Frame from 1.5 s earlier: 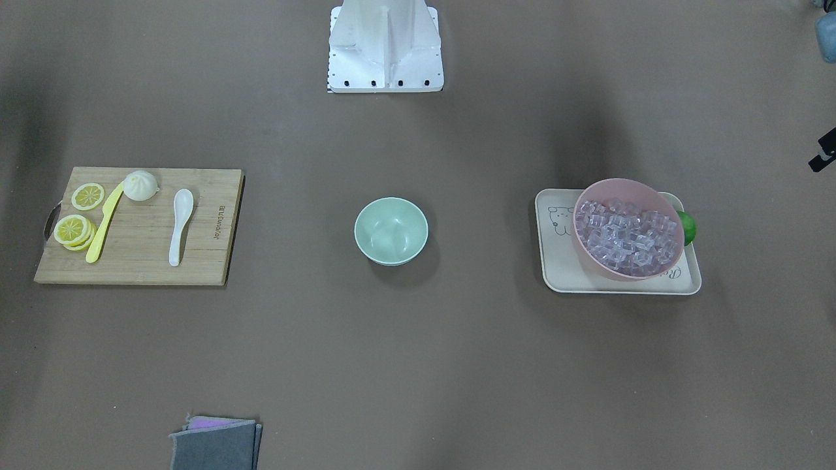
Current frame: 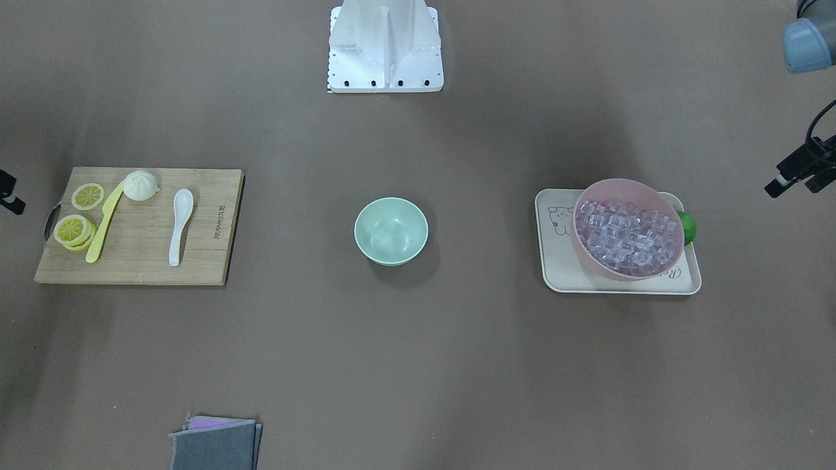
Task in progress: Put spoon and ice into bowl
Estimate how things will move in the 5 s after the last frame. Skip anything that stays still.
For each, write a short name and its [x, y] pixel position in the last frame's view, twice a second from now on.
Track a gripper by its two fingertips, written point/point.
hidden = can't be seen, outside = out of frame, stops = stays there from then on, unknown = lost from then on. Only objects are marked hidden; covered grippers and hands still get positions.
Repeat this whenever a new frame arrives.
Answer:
white spoon: [180, 223] [180, 223] [180, 223] [183, 223] [189, 222] [194, 221] [245, 225] [298, 230] [336, 234] [355, 238] [374, 243]
robot's left gripper: [809, 190]/[771, 194] [758, 208]/[719, 216] [724, 216]/[685, 225] [713, 217]/[675, 227] [713, 217]/[675, 227] [712, 215]/[674, 225] [699, 218]/[662, 231] [676, 223]/[641, 238] [663, 223]/[630, 236] [654, 223]/[624, 236] [659, 225]/[630, 239]
robot's right gripper: [21, 210]/outside [122, 219]/[74, 227] [190, 228]/[146, 233] [200, 238]/[161, 242] [203, 240]/[181, 242] [202, 237]/[194, 238] [232, 231]/[224, 232] [298, 245]/[289, 244] [346, 258]/[338, 256] [364, 264]/[357, 261] [375, 266]/[367, 262]

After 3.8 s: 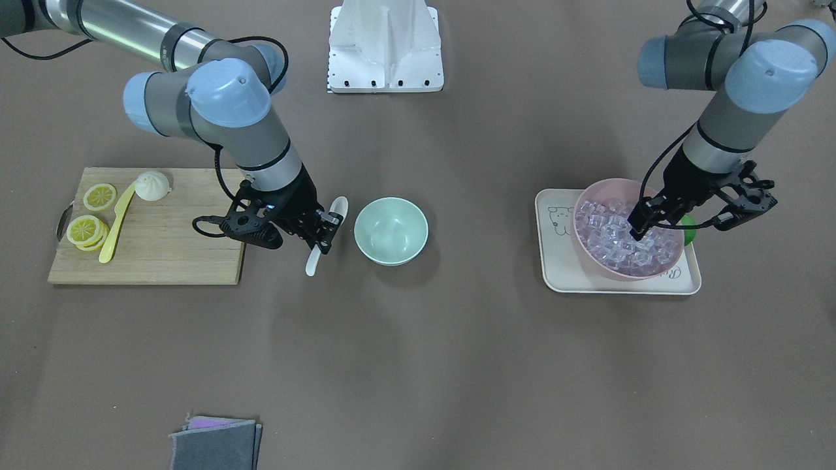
white spoon: [328, 232] [347, 237] [366, 241] [385, 245] stops
clear ice cube: [639, 243] [639, 243] [639, 243] [639, 243] [639, 243] [639, 243] [611, 237] [540, 221] [470, 205] [423, 208] [392, 225]
robot's left gripper: [669, 223]/[636, 237] [655, 223]/[624, 236] [657, 224]/[628, 238] [660, 227]/[632, 241] [658, 230]/[631, 243] [659, 236]/[636, 247] [644, 238]/[630, 245] [605, 223]/[590, 229] [488, 205]/[473, 209] [419, 205]/[401, 207] [434, 206]/[386, 209]
robot's right gripper: [327, 252]/[319, 250] [359, 262]/[352, 259] [371, 265]/[365, 262] [382, 267]/[362, 257] [376, 263]/[336, 246] [344, 257]/[304, 242] [326, 251]/[285, 237] [266, 244]/[224, 232] [161, 241]/[113, 233] [97, 239]/[45, 234] [82, 238]/[29, 232]

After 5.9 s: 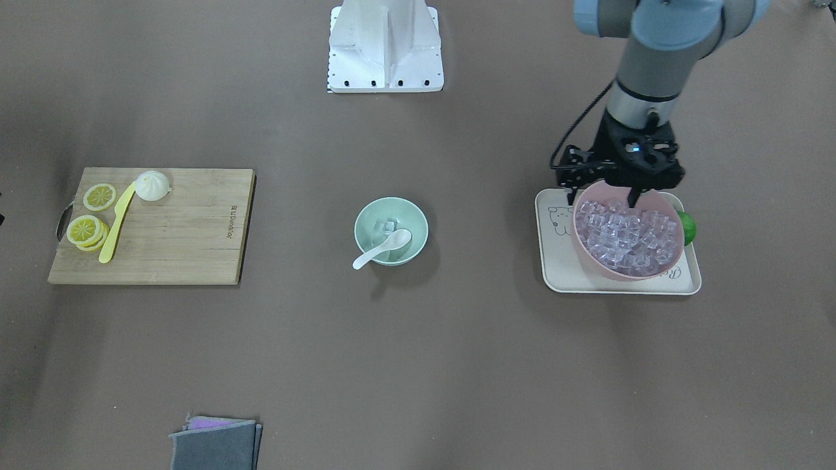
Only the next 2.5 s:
robot's left gripper: [627, 205]/[571, 202] [804, 182]/[740, 174] outside/[805, 146] outside/[802, 148] outside/[813, 147] outside/[818, 146]

